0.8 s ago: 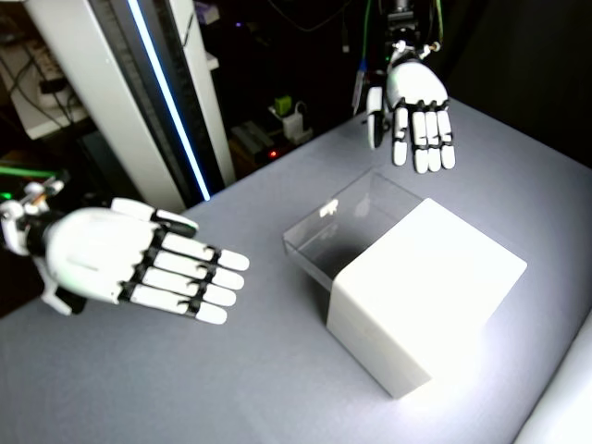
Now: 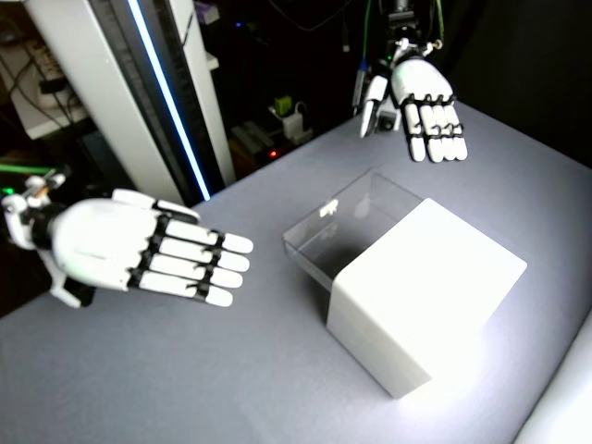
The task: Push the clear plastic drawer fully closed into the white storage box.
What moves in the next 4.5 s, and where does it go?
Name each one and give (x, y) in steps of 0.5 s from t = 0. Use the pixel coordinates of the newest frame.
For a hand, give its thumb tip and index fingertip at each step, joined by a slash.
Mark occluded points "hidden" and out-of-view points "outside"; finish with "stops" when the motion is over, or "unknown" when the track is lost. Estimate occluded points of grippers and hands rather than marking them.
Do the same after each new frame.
clear plastic drawer: (372, 253) (372, 253) (372, 253) (373, 253) (383, 258) (392, 264) (410, 279) (418, 286) stops
left robot hand: (198, 218)/(251, 246) (223, 204)/(277, 226) (247, 191)/(303, 205) (272, 179)/(330, 191) (279, 176)/(339, 184) (288, 184)/(350, 196) (299, 204)/(362, 219) (293, 214)/(367, 229) (284, 216)/(363, 232) (282, 204)/(337, 222)
right robot hand: (363, 136)/(418, 160) (369, 134)/(425, 156) (375, 132)/(431, 151) (386, 132)/(436, 148) (388, 130)/(437, 146) stops

